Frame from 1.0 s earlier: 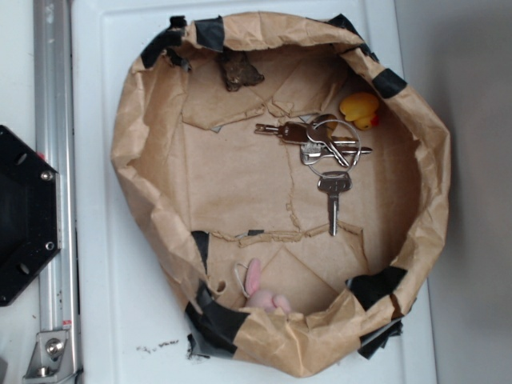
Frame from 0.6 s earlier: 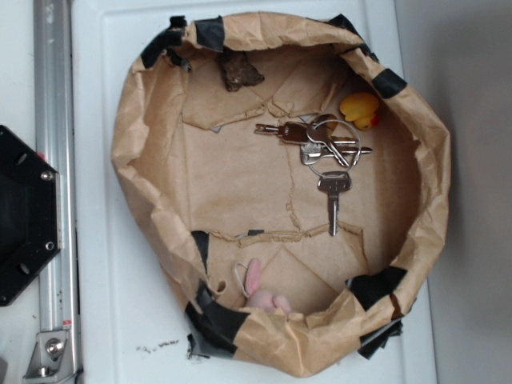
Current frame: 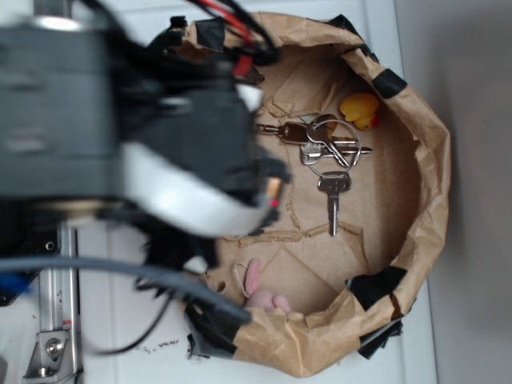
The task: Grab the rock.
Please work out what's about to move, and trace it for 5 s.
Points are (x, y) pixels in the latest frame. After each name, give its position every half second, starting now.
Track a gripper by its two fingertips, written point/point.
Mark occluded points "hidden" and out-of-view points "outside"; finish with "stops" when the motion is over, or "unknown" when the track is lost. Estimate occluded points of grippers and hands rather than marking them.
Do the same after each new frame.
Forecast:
robot's right gripper: (226, 121)/(200, 226) (263, 119)/(215, 181) (263, 73)/(217, 136) (263, 72)/(217, 135) (268, 46)/(224, 109) (274, 35)/(229, 95) (260, 35)/(214, 90) (253, 22)/(209, 78) (266, 36)/(229, 90) (265, 47)/(242, 82) (257, 50)/(234, 88)

